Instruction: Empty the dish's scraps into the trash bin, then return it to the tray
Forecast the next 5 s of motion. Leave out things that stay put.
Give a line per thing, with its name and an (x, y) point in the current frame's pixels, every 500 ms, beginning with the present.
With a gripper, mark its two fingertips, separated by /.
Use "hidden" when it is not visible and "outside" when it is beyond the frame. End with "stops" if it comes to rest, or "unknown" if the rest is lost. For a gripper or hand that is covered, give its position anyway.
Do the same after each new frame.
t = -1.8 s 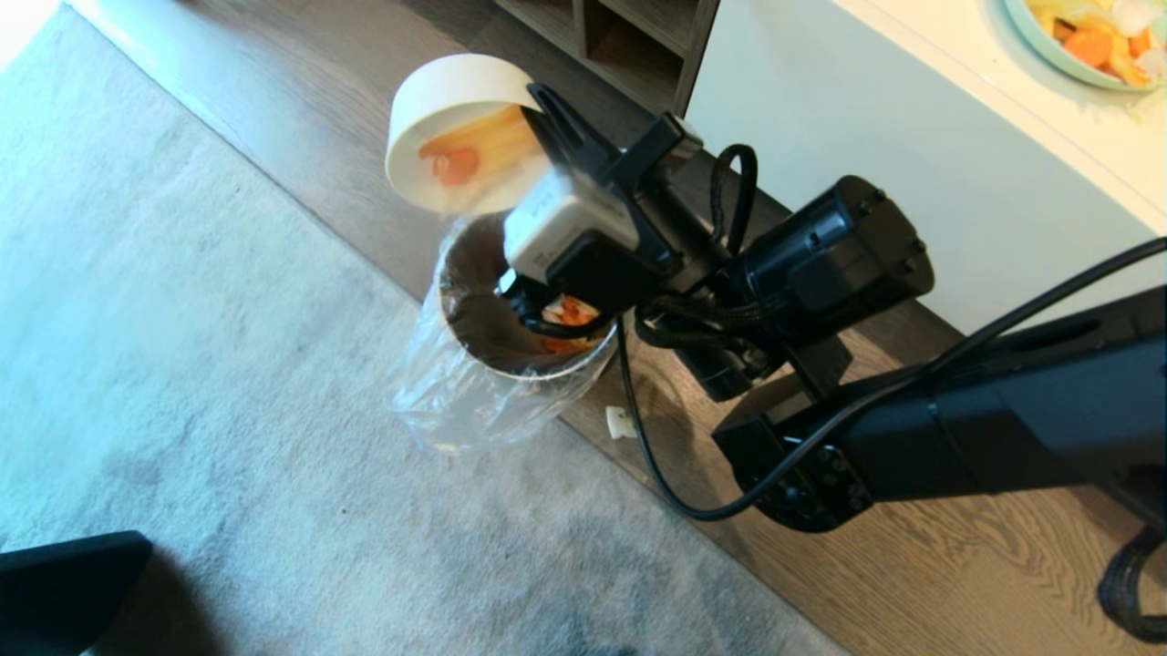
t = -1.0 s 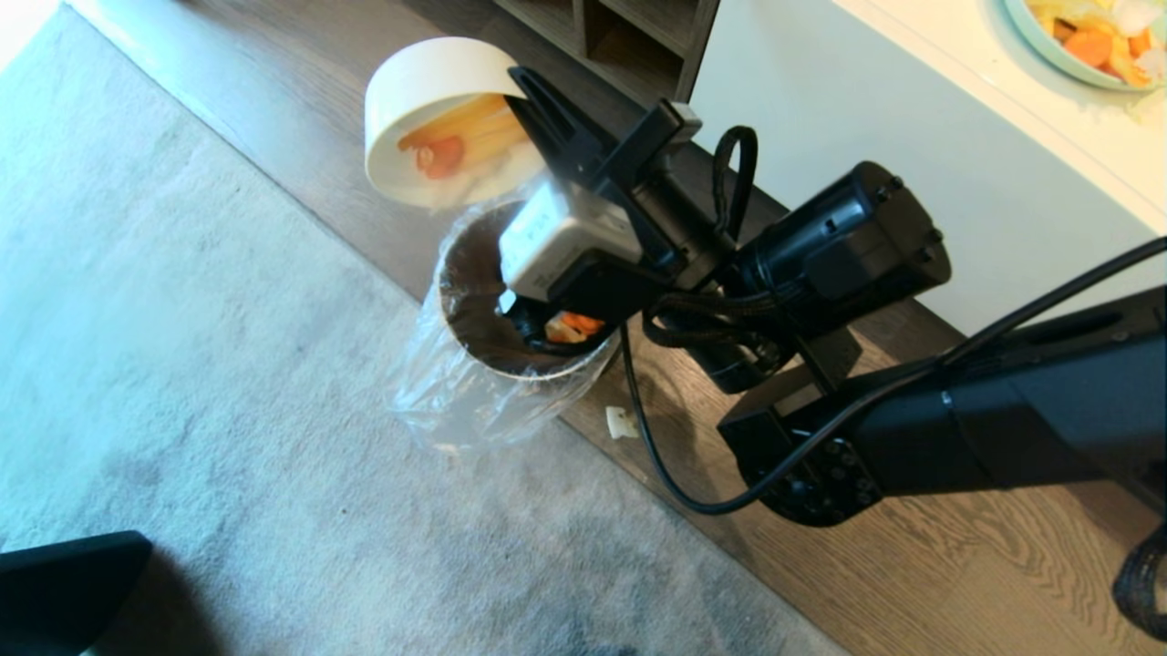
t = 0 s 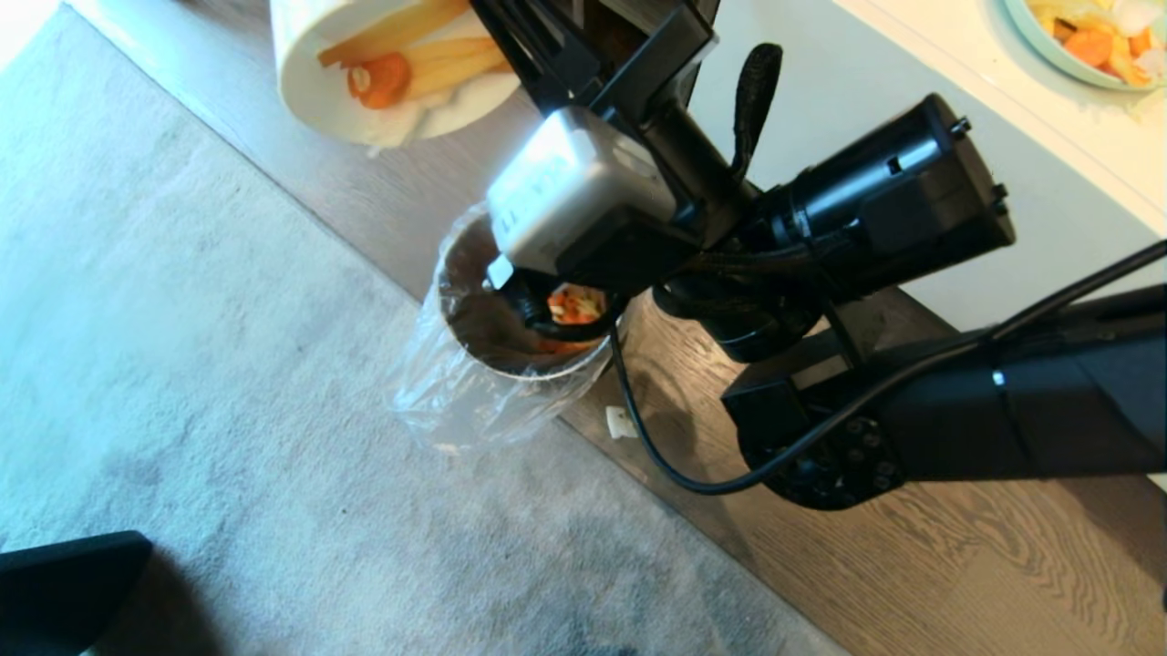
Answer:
white bowl: (399, 36) (376, 51) (353, 65) (346, 67) (340, 47) (384, 60) (445, 87) (550, 115) (649, 144) (716, 176) (783, 207)
orange and yellow food scraps: (407, 62) hidden hidden hidden hidden hidden (556, 319) stops
robot's right gripper: outside outside outside outside outside outside (488, 31)/(491, 27) (623, 51)/(626, 48) (711, 108)/(714, 106) (749, 148)/(752, 146) (834, 178)/(837, 176)

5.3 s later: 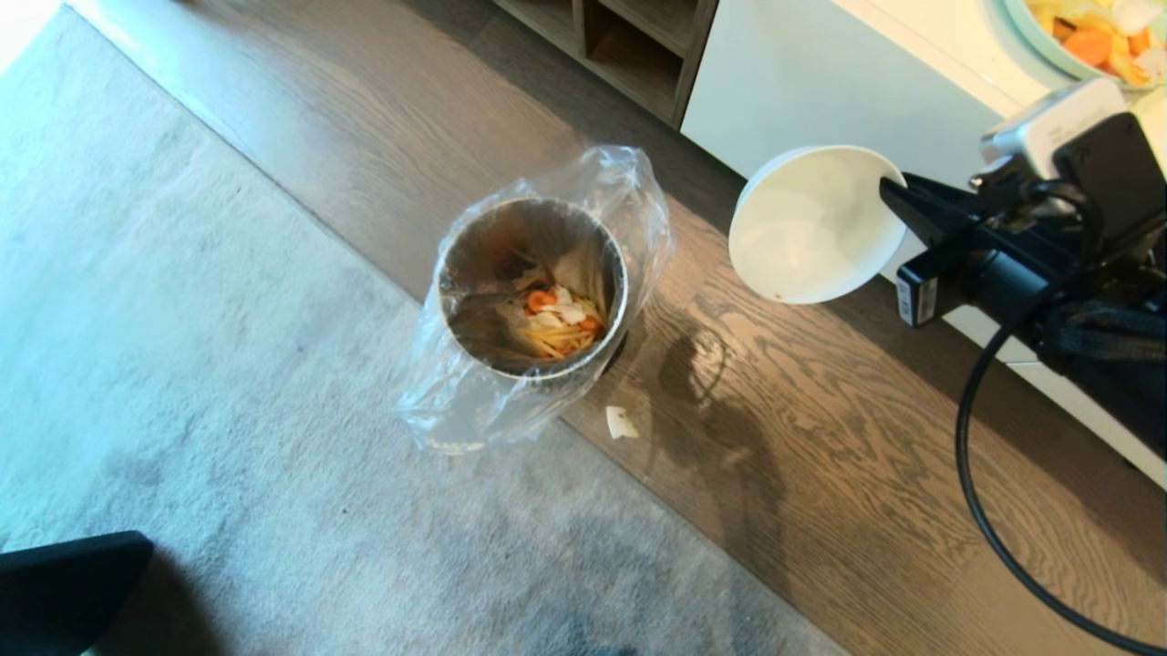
white bowl: (819, 224) (907, 340) (1054, 463) (1075, 594) (1079, 638) (1093, 642) stops
robot's right gripper: (880, 186)/(883, 184) (971, 305)/(974, 303) (1130, 439)/(1133, 438) outside outside outside outside stops

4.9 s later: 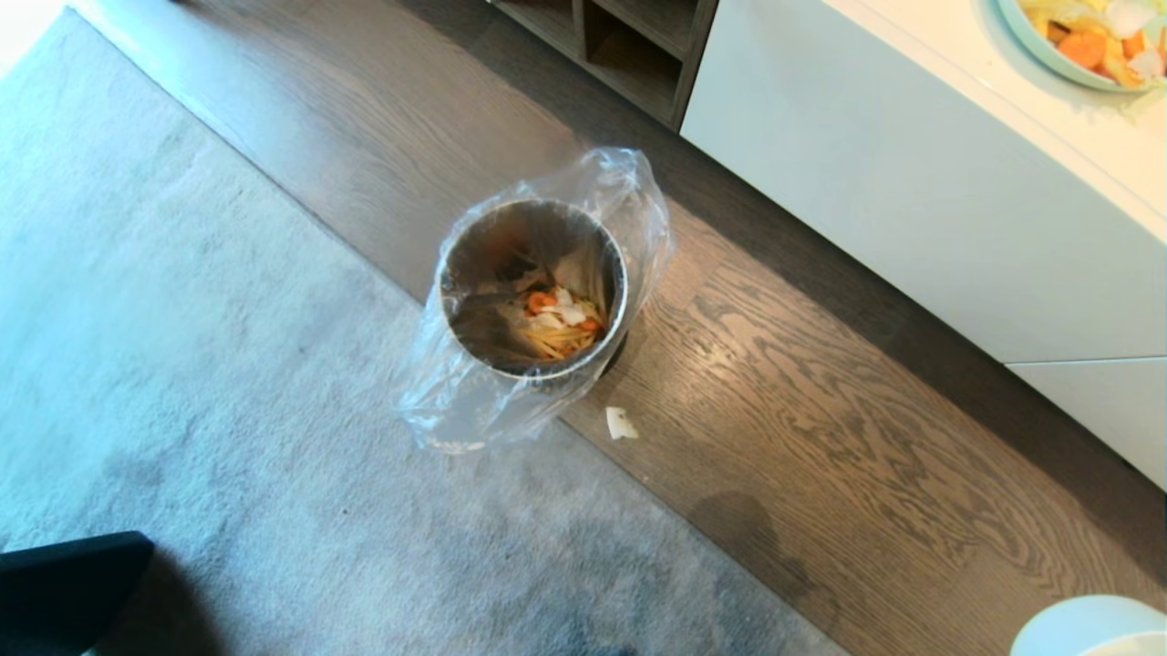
orange and yellow food scraps: (558, 319) (558, 319) (560, 328) (563, 352) (565, 377) (567, 401) (567, 426) (567, 445) (571, 468) hidden hidden

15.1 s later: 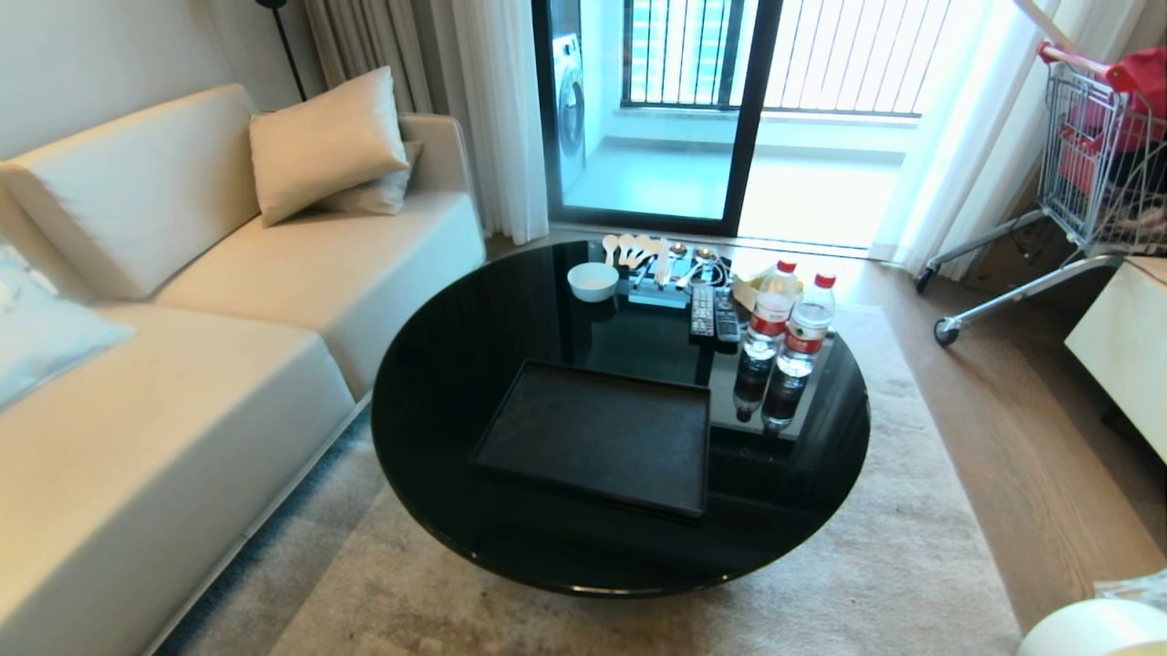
white bowl: (1103, 638) (1103, 638) (1103, 638) (1103, 638) (1103, 638) (1103, 638) (1100, 620) (1092, 576) (1084, 533) (955, 405) (846, 384)
robot's right gripper: outside outside outside outside outside outside outside outside (1157, 504)/(1160, 503) (1002, 377)/(1004, 376) (861, 387)/(863, 387)

